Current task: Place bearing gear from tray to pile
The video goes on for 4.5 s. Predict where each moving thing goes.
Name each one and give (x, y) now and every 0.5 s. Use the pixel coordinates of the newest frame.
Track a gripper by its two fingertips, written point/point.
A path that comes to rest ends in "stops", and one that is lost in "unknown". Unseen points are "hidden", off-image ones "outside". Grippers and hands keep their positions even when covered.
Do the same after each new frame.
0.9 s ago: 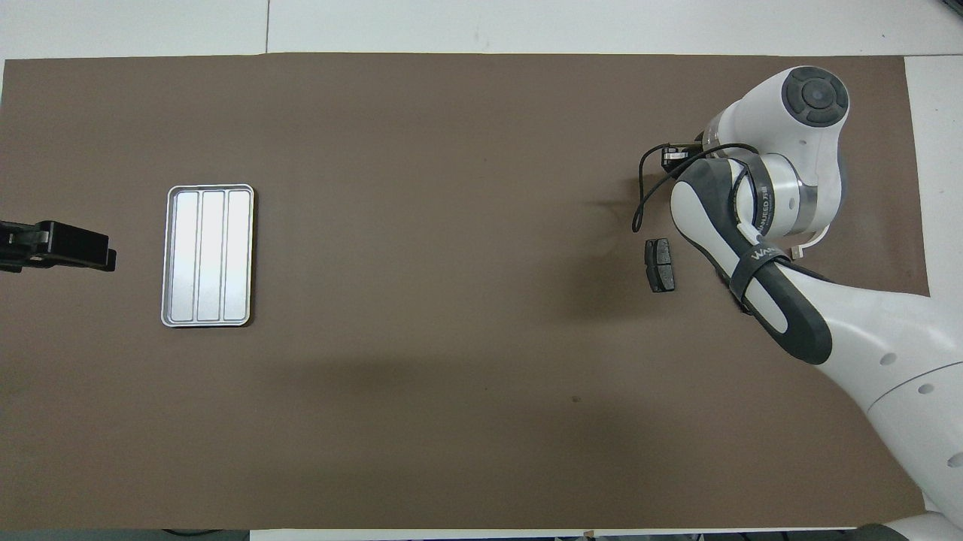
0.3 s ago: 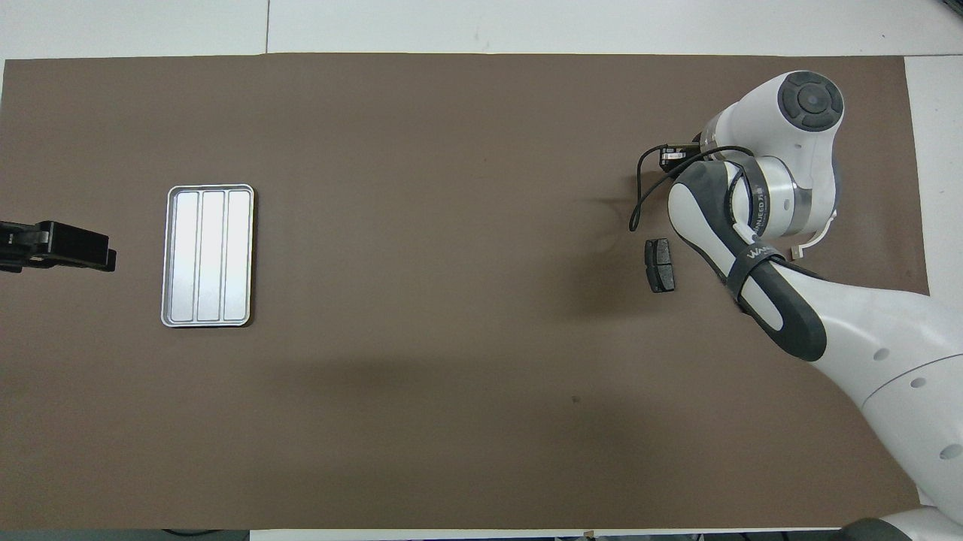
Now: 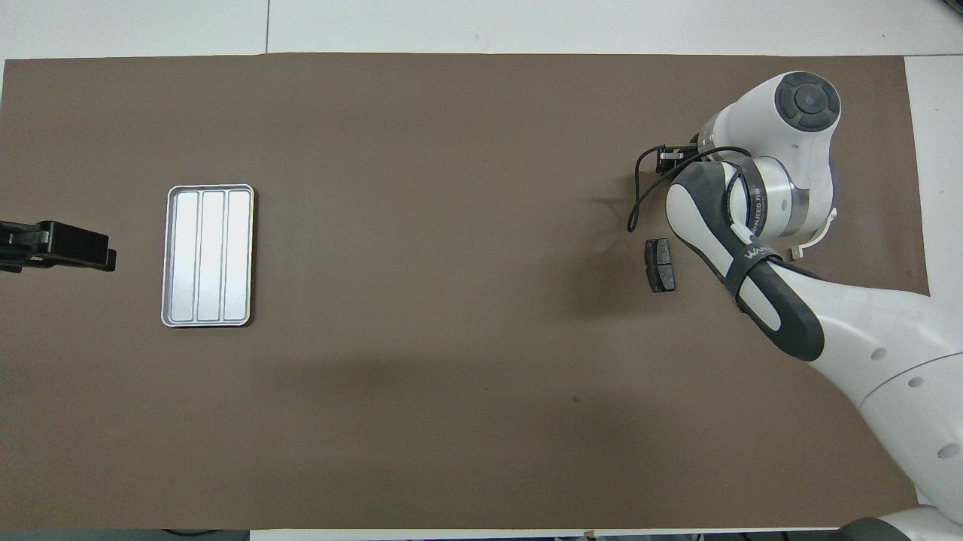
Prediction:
robot's right gripper: (693, 172)/(663, 171) (716, 166)/(663, 163) (742, 159)/(684, 157) (754, 158)/(695, 154) (793, 184)/(726, 180) (849, 231)/(771, 224) (881, 283)/(795, 276) (894, 283)/(809, 273) (872, 264)/(792, 256) (892, 253)/(807, 247)

